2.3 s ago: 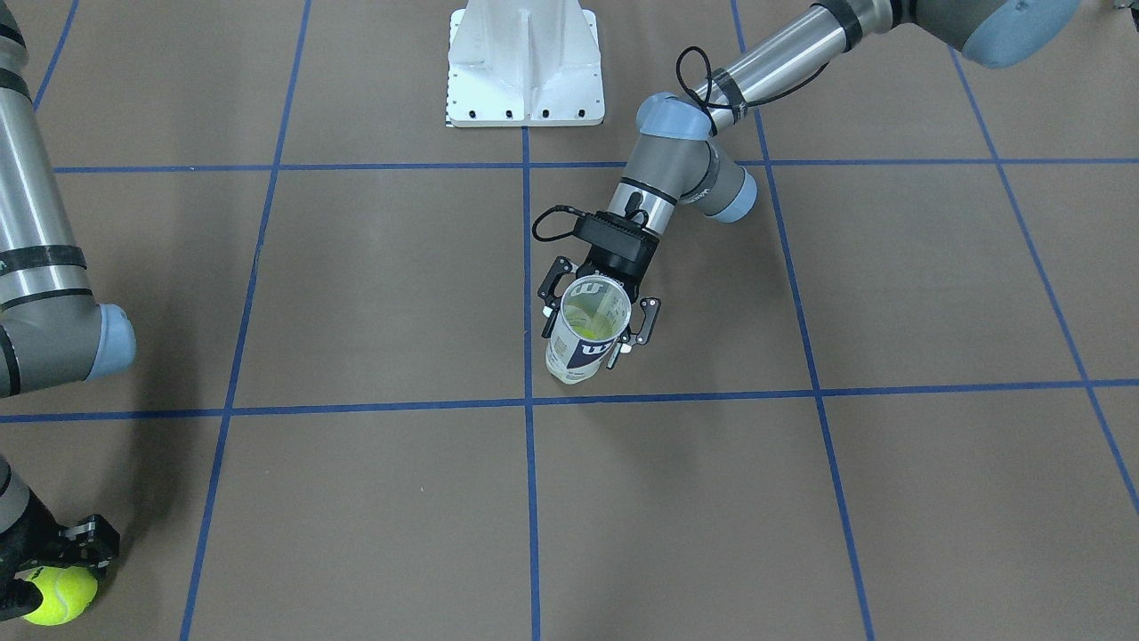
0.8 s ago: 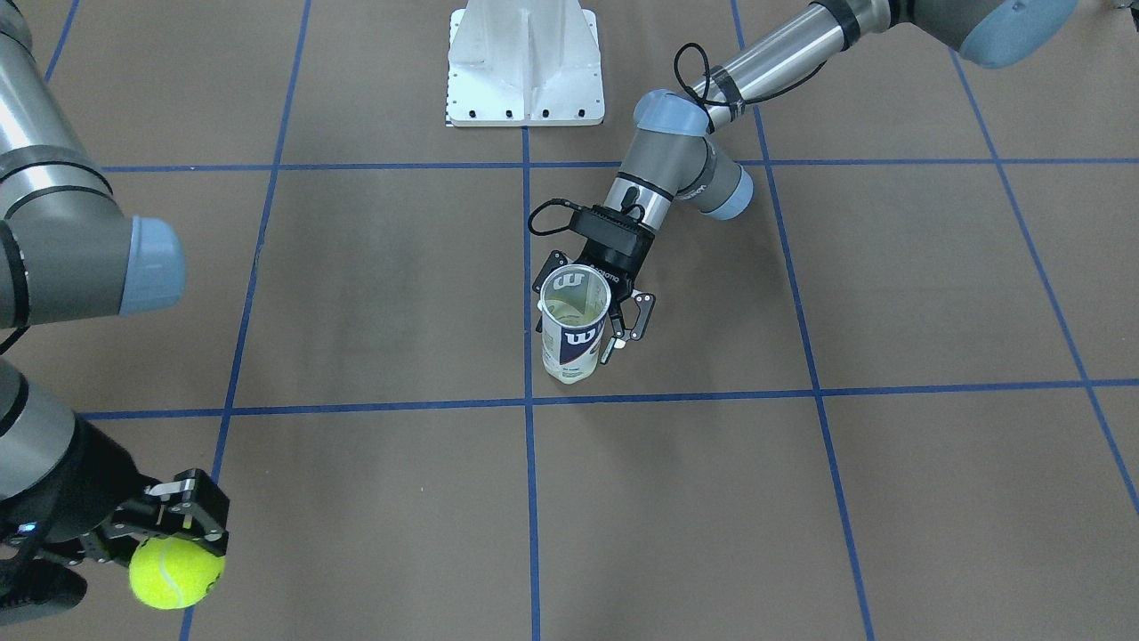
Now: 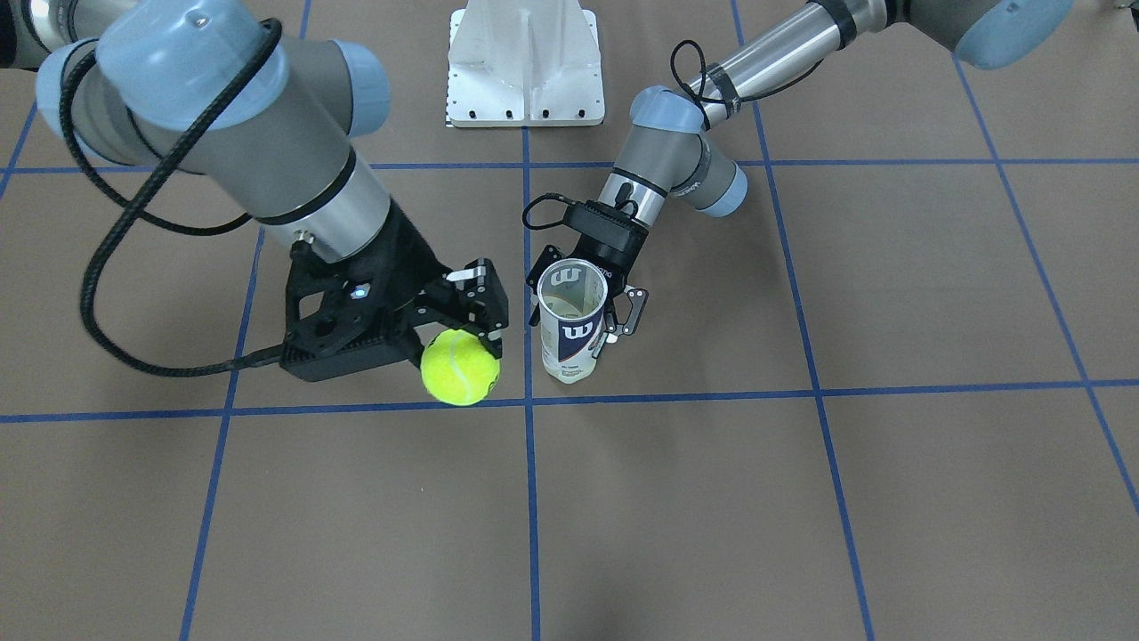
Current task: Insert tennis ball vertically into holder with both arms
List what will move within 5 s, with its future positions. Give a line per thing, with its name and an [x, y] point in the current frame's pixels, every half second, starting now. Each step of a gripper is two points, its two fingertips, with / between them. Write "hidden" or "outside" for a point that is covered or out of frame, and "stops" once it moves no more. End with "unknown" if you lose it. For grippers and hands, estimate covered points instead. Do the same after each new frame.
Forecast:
yellow tennis ball: [459, 367] [554, 302] [564, 281] [562, 273] [562, 296] [562, 319] stops
robot's left gripper: [591, 354]/[534, 323] [589, 353]/[533, 322] [588, 352]/[531, 322] [589, 353]/[533, 323] [589, 353]/[533, 323] [590, 354]/[534, 323] [590, 353]/[533, 323] [590, 352]/[534, 322] [608, 325]/[552, 294] [645, 269]/[591, 239] [746, 252]/[684, 230]
robot's right gripper: [501, 351]/[439, 366] [595, 289]/[535, 303] [604, 275]/[547, 287] [590, 257]/[533, 268] [590, 250]/[534, 262] [606, 244]/[527, 260] [609, 237]/[530, 254] [609, 234]/[528, 251] [598, 233]/[515, 250] [546, 232]/[461, 247] [314, 277]/[225, 293]

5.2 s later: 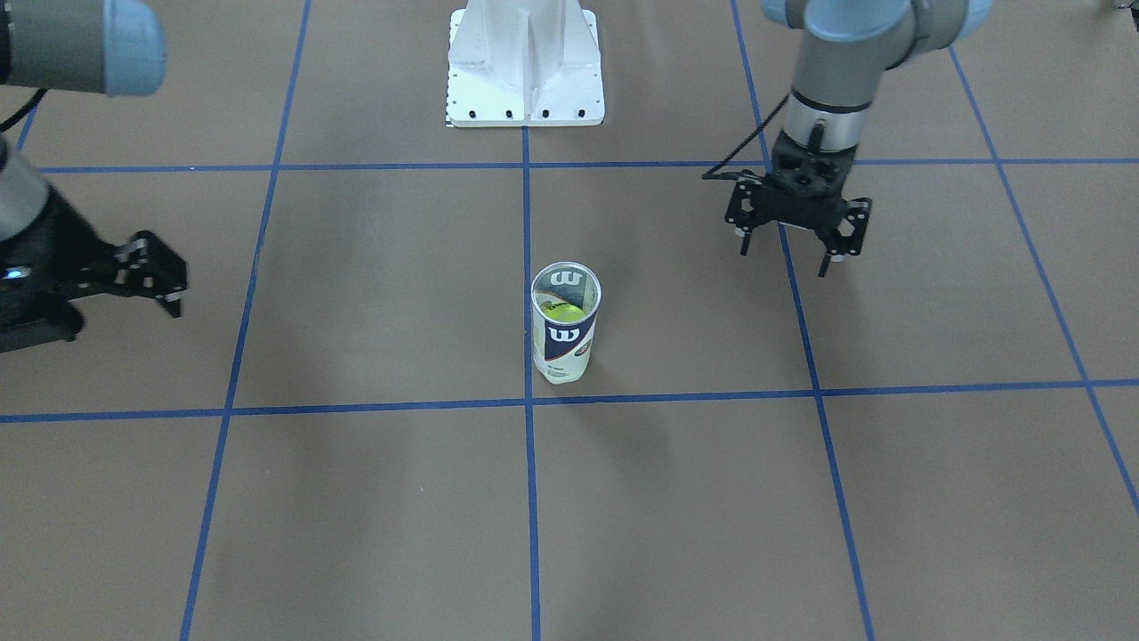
robot's left gripper: [816, 271]/[747, 251] [1053, 319]/[970, 295] outside outside outside outside outside stops
robot's right gripper: [179, 311]/[82, 333] outside outside outside outside outside outside outside outside outside outside

